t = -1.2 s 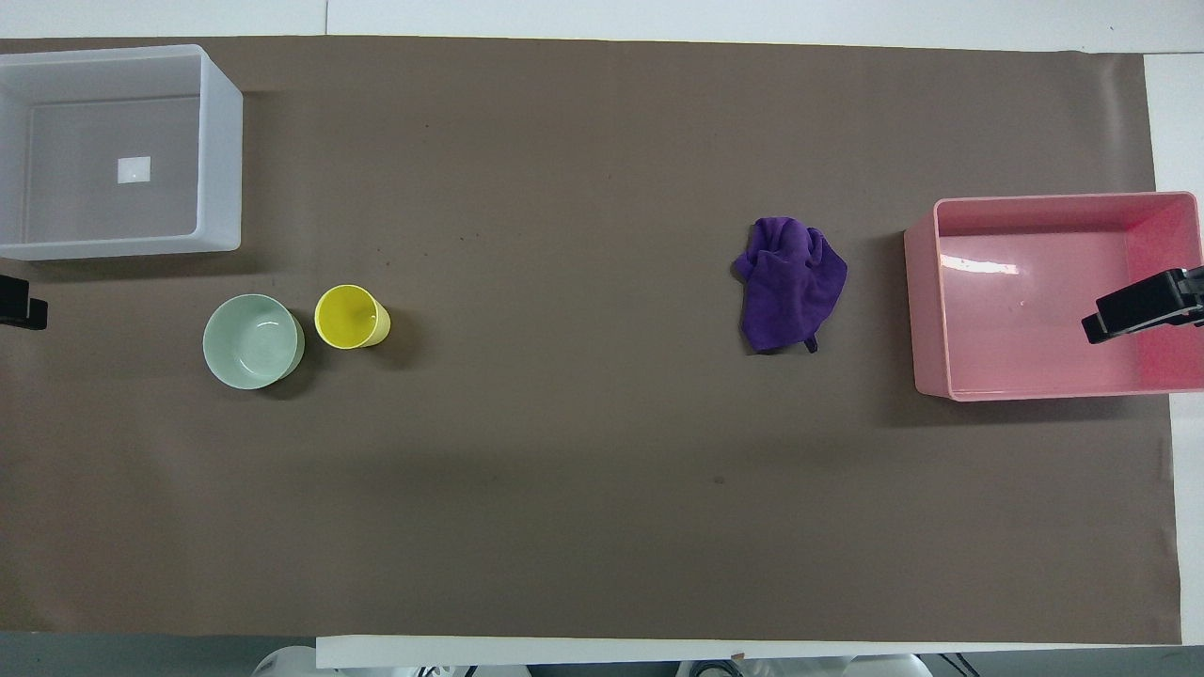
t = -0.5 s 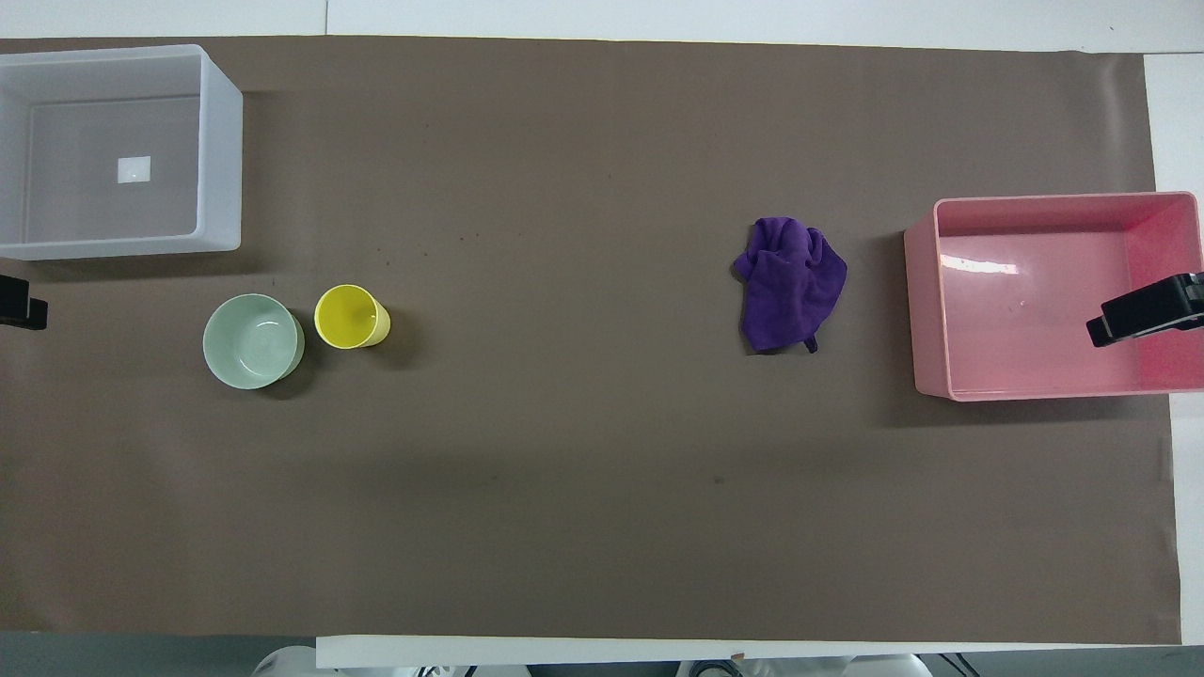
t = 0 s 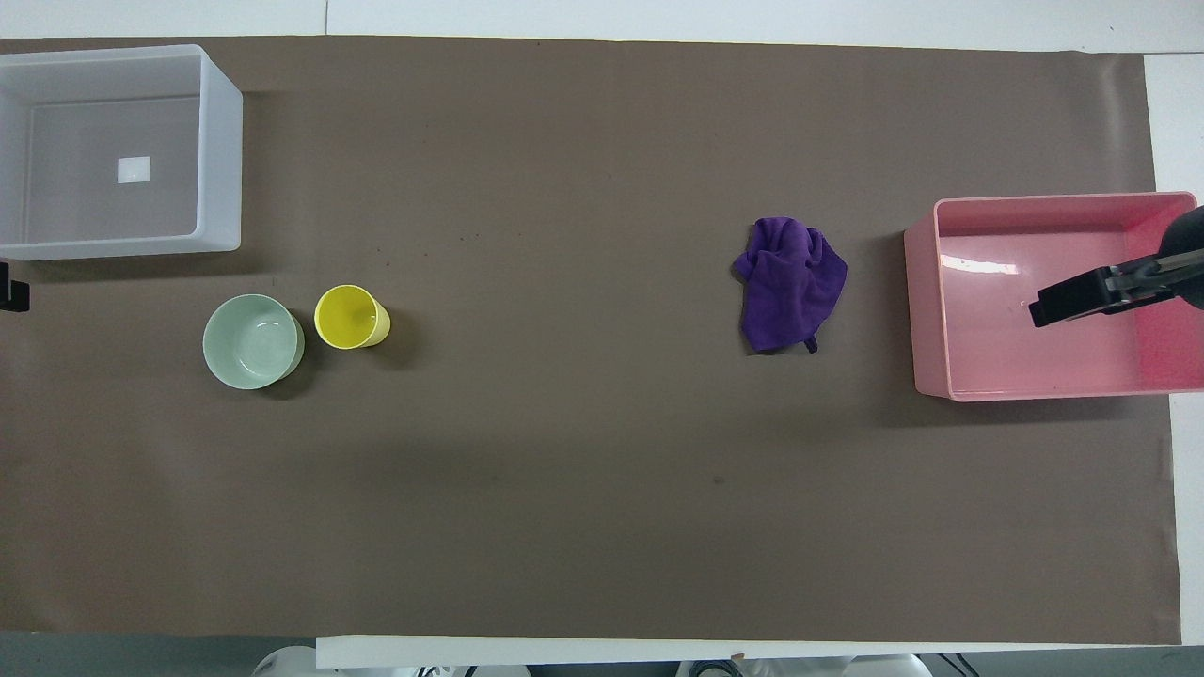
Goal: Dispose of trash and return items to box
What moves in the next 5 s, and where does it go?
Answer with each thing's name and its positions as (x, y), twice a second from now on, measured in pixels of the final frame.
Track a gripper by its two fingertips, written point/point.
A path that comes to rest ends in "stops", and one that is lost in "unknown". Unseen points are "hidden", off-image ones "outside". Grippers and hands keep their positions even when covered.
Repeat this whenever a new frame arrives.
pale green bowl: (254, 340) (254, 340) (254, 340) (257, 340) (225, 294) (168, 218) (114, 125) (147, 138) stops
purple cloth: (790, 284) (790, 284) (790, 284) (790, 284) (820, 278) (875, 270) (993, 279) (1062, 300) (1021, 312) (1003, 310) (1001, 310)
robot's left gripper: (9, 294)/outside (142, 290)/(53, 311) (240, 316)/(171, 338) (243, 350)/(211, 361) (204, 347)/(202, 347) (125, 248)/(123, 249) (79, 149)/(78, 151) (113, 158)/(106, 165) (121, 126)/(72, 166) (271, 242)/(190, 265) (329, 312)/(257, 330)
robot's right gripper: (1124, 295)/(1032, 313) (956, 255)/(880, 266) (835, 248)/(767, 256) (798, 272)/(760, 275) (801, 269)/(788, 269) (873, 251)/(860, 251) (1015, 263)/(1001, 263) (1064, 292)/(1051, 292) (1033, 296)/(1011, 298) (1071, 278)/(1006, 284) (1026, 258)/(954, 266)

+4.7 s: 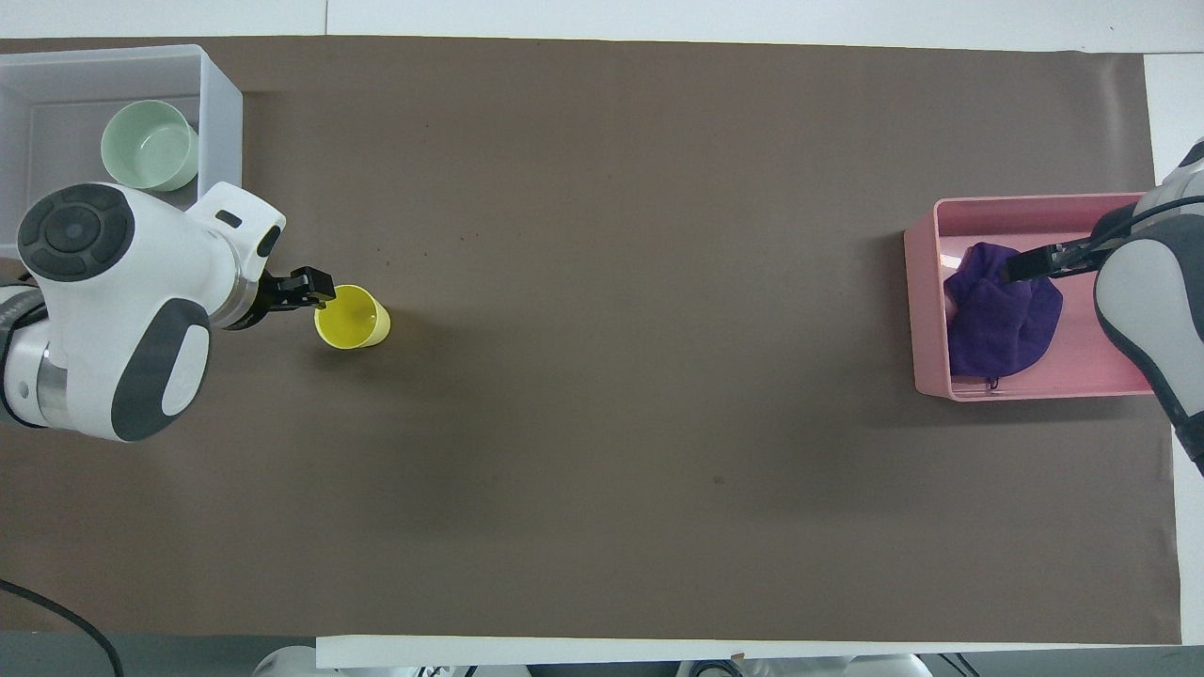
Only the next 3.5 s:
yellow cup: (352, 316) (352, 316) (349, 301) (307, 239) (100, 118) (120, 139) (132, 149) (135, 152)
robot's left gripper: (315, 293)/(241, 313) (342, 319)/(271, 336) (327, 315)/(313, 319) (288, 255)/(285, 256) (61, 125)/(59, 127) (77, 150)/(75, 152) (114, 138)/(88, 161) (89, 177)/(6, 220)
robot's right gripper: (1076, 264)/(1005, 274) (977, 260)/(903, 266) (1029, 265)/(942, 278) (1105, 297)/(1003, 310) (1152, 310)/(1051, 316) (1164, 315)/(1065, 318) (1139, 302)/(1041, 309) (1136, 299)/(1038, 306)

